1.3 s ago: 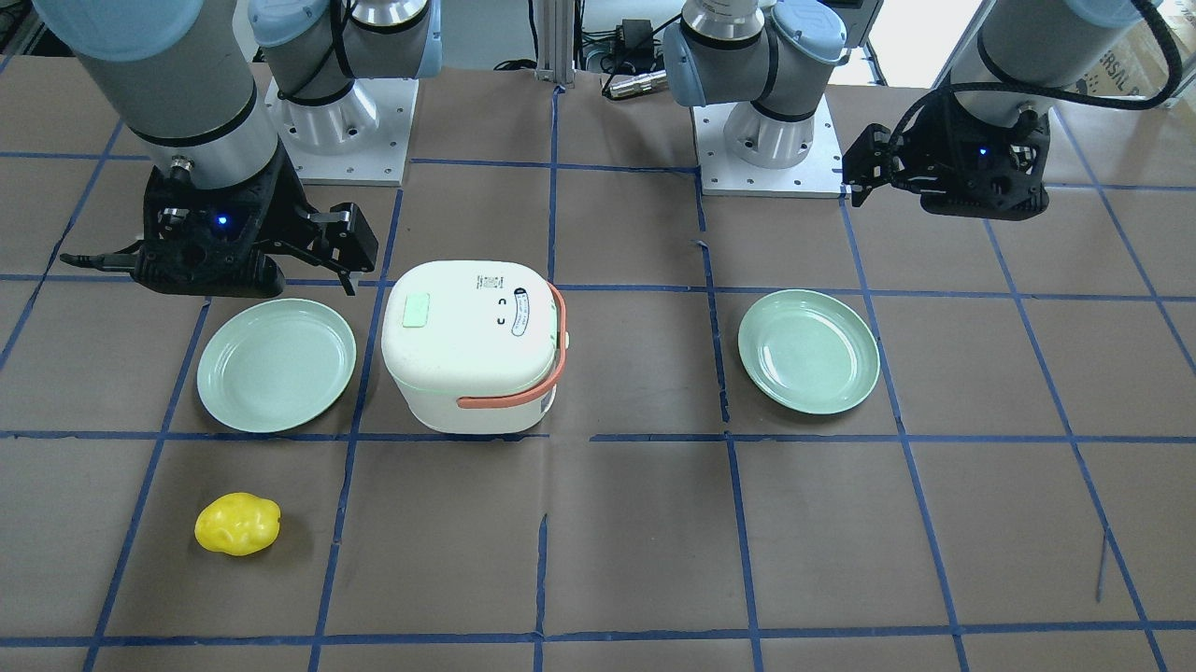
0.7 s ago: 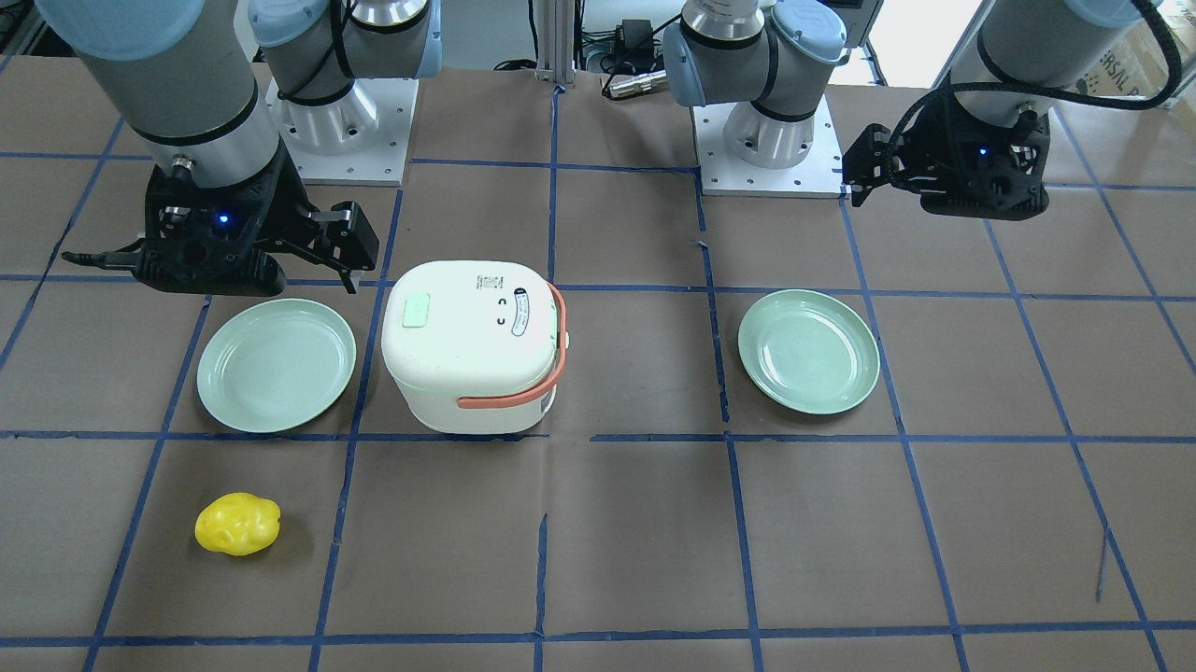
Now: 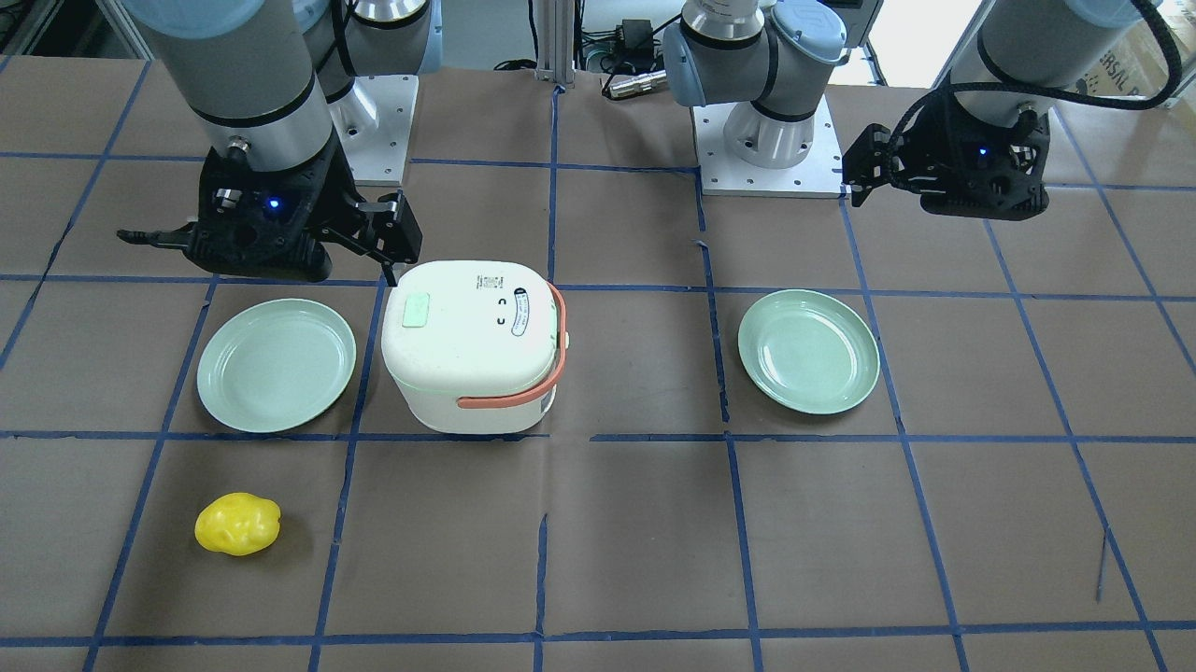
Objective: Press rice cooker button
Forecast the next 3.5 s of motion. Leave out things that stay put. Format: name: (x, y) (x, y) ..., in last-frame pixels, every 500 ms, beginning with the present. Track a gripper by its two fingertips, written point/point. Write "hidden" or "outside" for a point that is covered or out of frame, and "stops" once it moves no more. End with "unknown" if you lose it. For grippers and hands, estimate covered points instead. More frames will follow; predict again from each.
white rice cooker lid: (469, 323) (469, 323) (469, 323) (469, 323) (469, 323) (469, 323) (494, 306) (524, 287)
robot's right gripper: (391, 278)/(296, 271) (436, 299)/(368, 298) (413, 321)/(407, 322) (416, 327)/(410, 327) (415, 321)/(411, 321) (415, 317)/(411, 317) (401, 301)/(393, 300) (343, 301)/(265, 298)

